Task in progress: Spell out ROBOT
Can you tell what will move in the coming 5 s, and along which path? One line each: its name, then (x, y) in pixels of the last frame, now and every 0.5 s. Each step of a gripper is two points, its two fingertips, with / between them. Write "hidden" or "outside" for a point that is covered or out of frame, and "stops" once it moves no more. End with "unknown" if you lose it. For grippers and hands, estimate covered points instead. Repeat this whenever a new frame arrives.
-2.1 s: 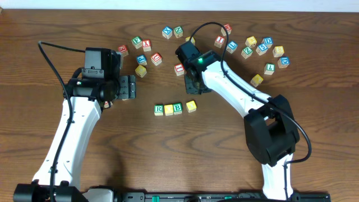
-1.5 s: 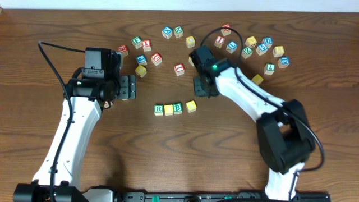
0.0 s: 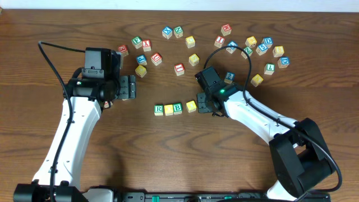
robot's right gripper: (206, 103)/(210, 103) (203, 104)/(207, 104) (200, 104)/(205, 103) (200, 104)/(204, 104) (200, 104)/(204, 104) (196, 106)/(201, 105) stops

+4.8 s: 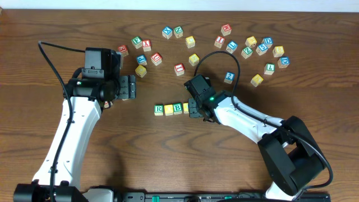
robot's right gripper: (197, 108)/(202, 107) (196, 108)/(204, 108) (196, 108)/(204, 108) (196, 106)/(204, 106) (195, 103)/(203, 103) (194, 99)/(202, 99) (199, 94)/(206, 94) (211, 98)/(218, 97) (209, 103)/(216, 103) (205, 105)/(212, 105) (203, 105)/(210, 105)

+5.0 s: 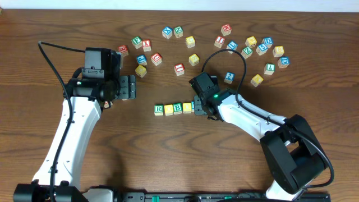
robot's left gripper: (109, 84)/(133, 85) (109, 84)/(133, 85) (109, 84)/(133, 85) (109, 84)/(133, 85) (109, 84)/(133, 85) (109, 84)/(133, 85) (109, 81)/(133, 82) (112, 97)/(136, 98) (121, 100)/(143, 100) (120, 112)/(141, 111) (117, 112)/(139, 111)
robot's right gripper: (203, 105)/(210, 105) (201, 105)/(208, 104) (200, 104)/(207, 104) (197, 106)/(204, 105) (201, 106)/(209, 105) (209, 103)/(217, 103) (212, 102)/(219, 102) stops

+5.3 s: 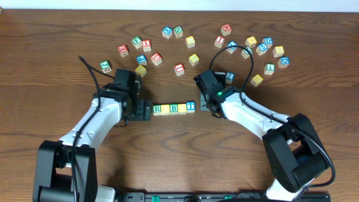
robot's right gripper: (211, 101)/(218, 101) (211, 101)/(218, 101) (211, 101)/(218, 101) (211, 101)/(218, 101) (211, 101)/(218, 101) (211, 101)/(218, 101) (211, 100)/(218, 101) (208, 95)/(215, 95) (201, 93)/(208, 93) (194, 96)/(201, 96) (194, 98)/(201, 98)

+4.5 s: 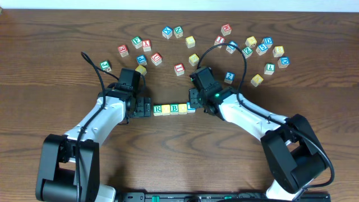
robot's right gripper: (194, 96)/(201, 96) (194, 98)/(201, 98) (194, 99)/(201, 99) (195, 100)/(201, 99) (193, 101)/(200, 101) (194, 100)/(201, 99) (200, 100)/(207, 100) (202, 103)/(209, 103) (204, 108)/(211, 108) (206, 115)/(212, 115) (203, 119)/(209, 119)

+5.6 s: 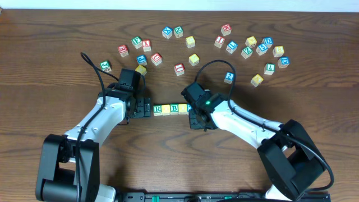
robot's right gripper: (199, 122)/(205, 122) (195, 121)/(202, 121) (196, 120)/(203, 119) (196, 118)/(203, 117) (196, 117)/(204, 116) (195, 116)/(203, 115) (196, 115)/(203, 114) (196, 115)/(204, 114) (198, 120)/(206, 119) (203, 121)/(211, 120) (201, 114)/(209, 114)

